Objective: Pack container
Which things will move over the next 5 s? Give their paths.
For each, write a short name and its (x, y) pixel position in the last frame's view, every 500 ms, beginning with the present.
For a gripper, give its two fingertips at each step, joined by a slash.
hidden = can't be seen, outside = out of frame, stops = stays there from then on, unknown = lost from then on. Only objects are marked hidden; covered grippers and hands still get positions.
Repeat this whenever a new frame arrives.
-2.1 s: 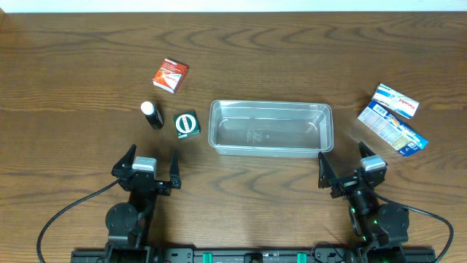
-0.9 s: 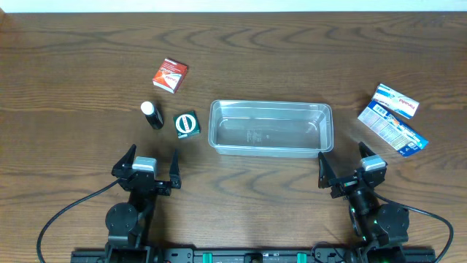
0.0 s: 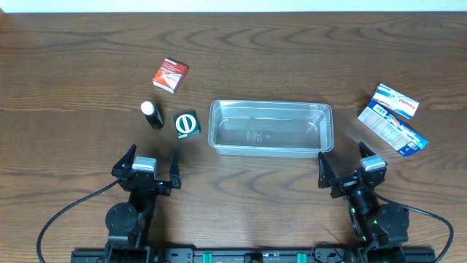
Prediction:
robot's right gripper: (321, 153)/(358, 145) (321, 153)/(358, 145) (322, 152)/(359, 144) (328, 146)/(367, 137) (350, 103)/(393, 104) (387, 113)/(427, 126) (377, 115)/(415, 122) (371, 113)/(408, 108) (376, 120)/(407, 116) (380, 128)/(406, 126) (389, 128)/(404, 127)

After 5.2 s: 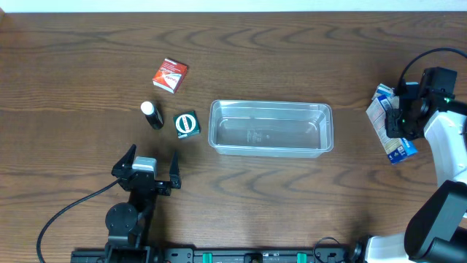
blue KoolFever box: (391, 129) (390, 130) (388, 131) (387, 109) (352, 107) (309, 110) (294, 120) (287, 123) (285, 126) (287, 128) (290, 131)
robot's right gripper: (389, 127)/(402, 127) (386, 128)/(397, 129) (390, 128)/(390, 128) (392, 111)/(392, 111) (335, 95)/(335, 95) (304, 114)/(304, 114) (294, 121)/(294, 121) (288, 121)/(288, 121) (286, 123)/(286, 123) (288, 123)/(288, 123) (291, 126)/(291, 126)

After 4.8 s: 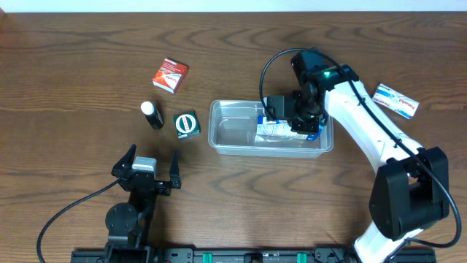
robot's right gripper: (291, 125)/(291, 125) (290, 129)/(290, 127) (286, 145)/(287, 129) (285, 139)/(287, 120) (259, 128)/(268, 97) (266, 120)/(272, 116) (277, 146)/(281, 145) (276, 146)/(281, 145) (281, 143)/(286, 142) (282, 145)/(288, 144) (283, 142)/(287, 140)

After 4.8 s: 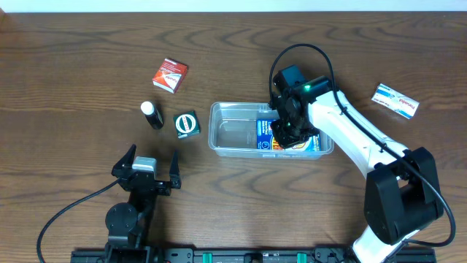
white Panadol box: (396, 101) (396, 101) (396, 101) (396, 101) (396, 101) (396, 101) (396, 101) (393, 100) (394, 100) (395, 100) (382, 80)
robot's right gripper: (283, 144)/(286, 143) (286, 116)/(300, 113) (377, 87)/(402, 95) (390, 77)/(418, 100) (398, 72)/(433, 87) (383, 91)/(417, 85) (376, 106)/(405, 98) (378, 110)/(399, 110) (381, 103)/(401, 105) (386, 104)/(397, 105) (370, 80)/(383, 81)

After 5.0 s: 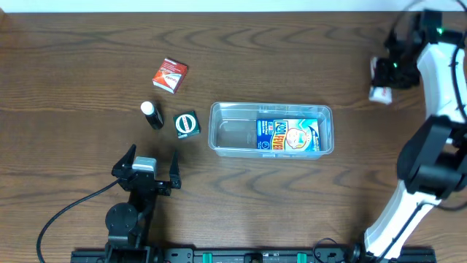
white Panadol box: (382, 80) (315, 77) (291, 108) (297, 133) (299, 140) stops
robot's left gripper: (136, 145)/(175, 150) (136, 145)/(175, 150) (136, 145)/(175, 150) (136, 145)/(175, 150) (136, 145)/(175, 150) (136, 145)/(175, 150) (136, 145)/(175, 150) (136, 145)/(175, 150) (141, 152)/(179, 158) (129, 129)/(170, 134) (139, 72)/(177, 80)
robot's right gripper: (370, 80)/(383, 81) (305, 90)/(318, 81) (290, 121)/(297, 106) (297, 143)/(300, 129) (309, 135)/(313, 119) (285, 146)/(291, 113) (297, 72)/(330, 48) (386, 50)/(428, 54) (396, 50)/(438, 57) stops

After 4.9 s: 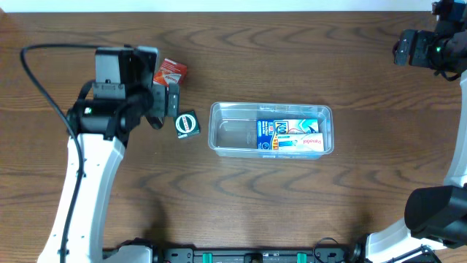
red medicine box: (170, 75) (170, 75) (170, 75) (170, 75) (170, 75) (172, 76) (174, 76) (174, 76) (172, 74) (174, 66) (213, 90)
robot's left gripper: (137, 82)/(176, 89) (149, 61)/(182, 75) (150, 62)/(180, 76) (154, 71)/(183, 85) (156, 72)/(184, 84) (156, 77)/(183, 85) (157, 78)/(182, 82) (157, 74)/(181, 77) (159, 77)/(178, 79) (151, 52)/(172, 54) (194, 88)/(216, 89)

